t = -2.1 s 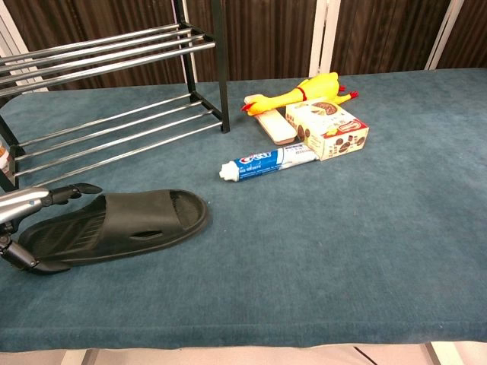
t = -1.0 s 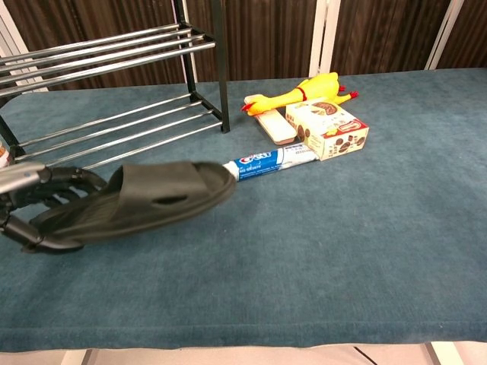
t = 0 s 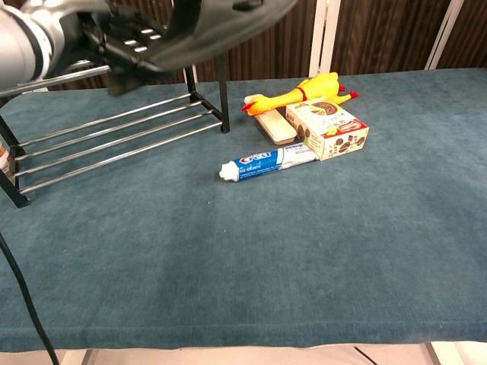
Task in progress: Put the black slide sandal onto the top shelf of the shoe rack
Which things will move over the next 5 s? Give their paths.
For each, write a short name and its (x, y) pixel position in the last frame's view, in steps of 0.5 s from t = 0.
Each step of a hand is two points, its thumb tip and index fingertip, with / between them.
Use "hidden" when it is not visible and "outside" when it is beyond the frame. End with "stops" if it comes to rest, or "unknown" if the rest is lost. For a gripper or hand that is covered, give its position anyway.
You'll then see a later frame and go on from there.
black slide sandal: (205, 29) (158, 14) (137, 9) (118, 15) (87, 14) (65, 16) (79, 43) (105, 40) (125, 37) (150, 34) (160, 32)
black shoe rack with metal bars: (111, 88) (110, 85) (110, 81) (111, 84) (111, 84) (111, 84) (111, 84) (112, 84) (114, 85) (122, 86) (124, 86)
five-fingered robot hand: (169, 74)/(170, 33) (142, 49)/(139, 9) (124, 39)/(116, 2) (103, 46)/(94, 5) (79, 41)/(66, 4) (75, 34)/(50, 11) (84, 38)/(49, 21) (104, 31)/(78, 18) (119, 29)/(98, 15) (141, 21)/(122, 13) (156, 11)/(135, 5)

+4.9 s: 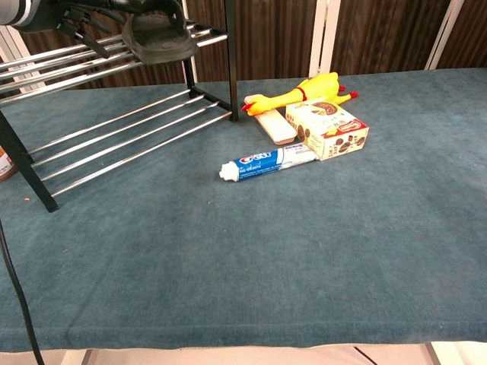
black slide sandal: (157, 32) (170, 32) (185, 31) (185, 31) (185, 31) (185, 31) (184, 30) (183, 30) (183, 30) (182, 29) (176, 27)
five-fingered robot hand: (156, 6)/(133, 5) (156, 30)/(142, 5) (173, 20)/(160, 12) (191, 16)/(182, 16) (249, 59)/(243, 30) (253, 60)/(249, 28) (249, 54)/(246, 21) (245, 51)/(242, 21) (253, 56)/(252, 26) (248, 62)/(249, 33) (242, 53)/(240, 26)

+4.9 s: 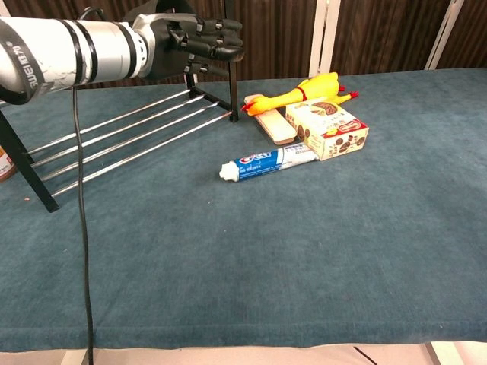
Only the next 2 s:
black slide sandal: (177, 27) (171, 25) (166, 24) stops
five-fingered robot hand: (243, 54)/(242, 26) (234, 51)/(232, 26) (232, 58)/(233, 31) (154, 103)/(173, 60) (28, 154)/(66, 93)

